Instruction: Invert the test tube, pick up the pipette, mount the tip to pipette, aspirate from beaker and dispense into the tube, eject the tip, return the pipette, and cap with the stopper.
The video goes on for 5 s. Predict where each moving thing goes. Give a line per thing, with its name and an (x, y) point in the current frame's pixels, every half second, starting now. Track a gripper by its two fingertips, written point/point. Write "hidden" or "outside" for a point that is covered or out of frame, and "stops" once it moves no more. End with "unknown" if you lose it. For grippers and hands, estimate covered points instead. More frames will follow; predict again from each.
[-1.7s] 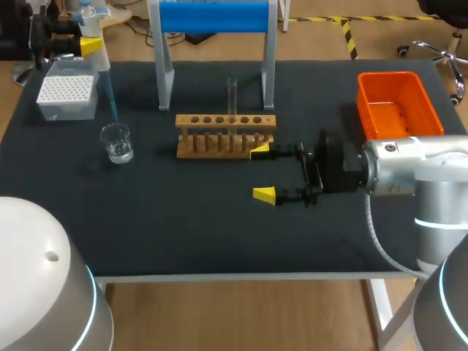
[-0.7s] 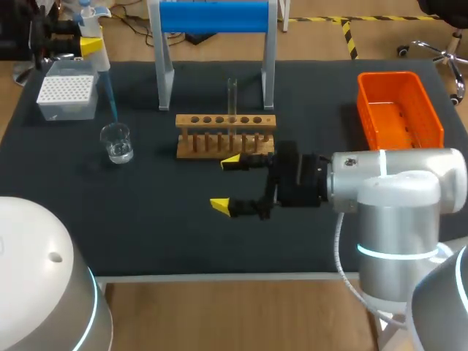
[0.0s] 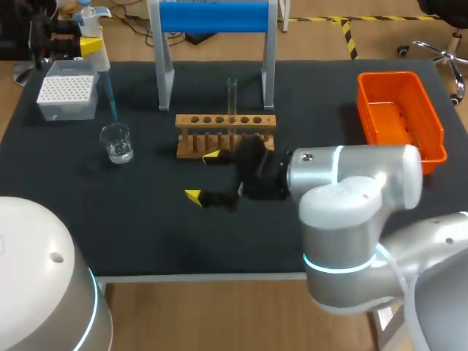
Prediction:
white and blue pipette: (97, 46) (97, 46) (97, 46) (97, 46) (97, 48) (100, 63) (102, 73) (104, 81) (105, 88) (105, 92) (106, 93)
robot's left gripper: (102, 31)/(102, 40) (102, 31)/(102, 40) (102, 31)/(102, 40) (102, 31)/(102, 40) (103, 32)/(104, 41) (107, 46)/(108, 54) (107, 63)/(108, 72) (110, 73)/(110, 81) (110, 74)/(111, 82) (108, 78)/(109, 86) (110, 79)/(111, 87)
robot's right gripper: (185, 193)/(200, 162) (167, 190)/(184, 160) (157, 185)/(176, 157) (156, 186)/(178, 158) stops

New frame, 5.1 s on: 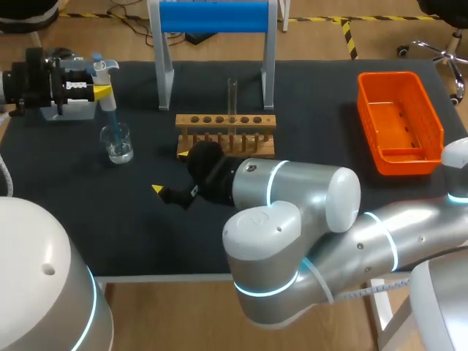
robot's right gripper: (153, 187)/(176, 160) (153, 187)/(176, 160) (153, 187)/(176, 160) (158, 178)/(181, 148) (170, 154)/(193, 121) (171, 126)/(194, 93) (169, 113)/(188, 77) (172, 112)/(185, 77) (170, 82)/(181, 49) (147, 44)/(149, 12) (128, 48)/(124, 19)

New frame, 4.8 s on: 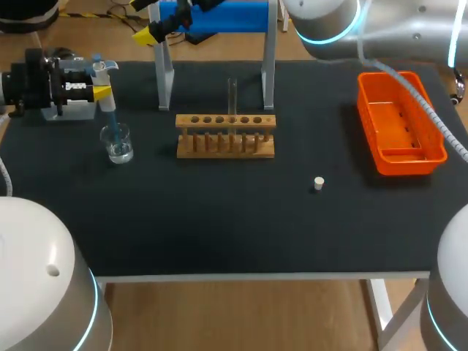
robot's right gripper: (133, 40)/(129, 11) (125, 54)/(122, 25) (125, 56)/(124, 42) (123, 49)/(123, 49) (115, 49)/(115, 49) (103, 52)/(103, 52) (96, 51)/(96, 51) (93, 57)/(93, 57) (92, 60)/(92, 60) (90, 55)/(90, 55) (91, 59)/(91, 59)

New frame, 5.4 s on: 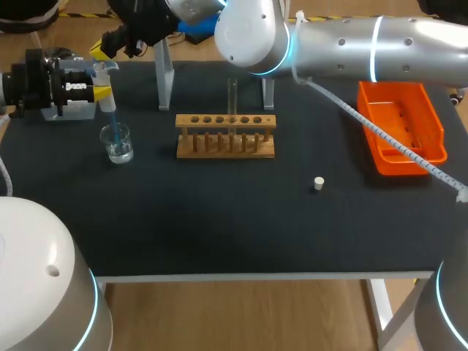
robot's right gripper: (91, 57)/(91, 57) (91, 57)/(91, 57) (93, 62)/(93, 62) (95, 67)/(95, 67) (94, 66)/(94, 66) (88, 53)/(88, 52) (114, 34)/(114, 14) (173, 36)/(170, 7) (233, 55)/(228, 26) (260, 81)/(254, 51) (264, 105)/(259, 75)

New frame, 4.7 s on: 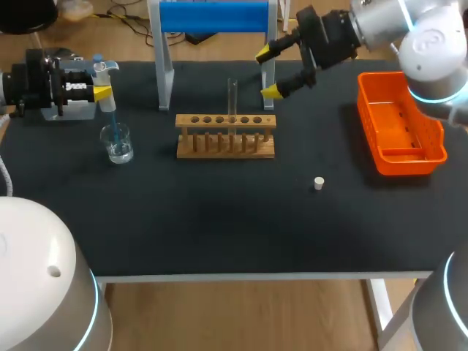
robot's right gripper: (260, 93)/(254, 63) (264, 110)/(260, 80) (254, 109)/(250, 81) (251, 106)/(245, 79) (251, 106)/(245, 79) (243, 106)/(239, 80) (236, 108)/(230, 84) (228, 111)/(222, 87) (226, 113)/(220, 88) stops

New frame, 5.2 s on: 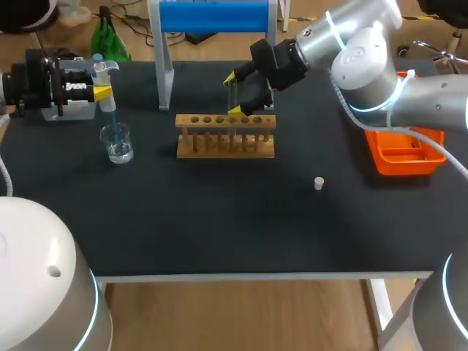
white and blue pipette: (106, 94) (106, 80) (106, 66) (111, 47) (157, 11) (201, 2) (213, 2) (217, 2) (222, 2) (233, 3) (235, 6)
robot's left gripper: (110, 79)/(111, 87) (110, 78)/(111, 86) (113, 60)/(114, 68) (116, 33)/(118, 41) outside outside outside outside outside outside outside

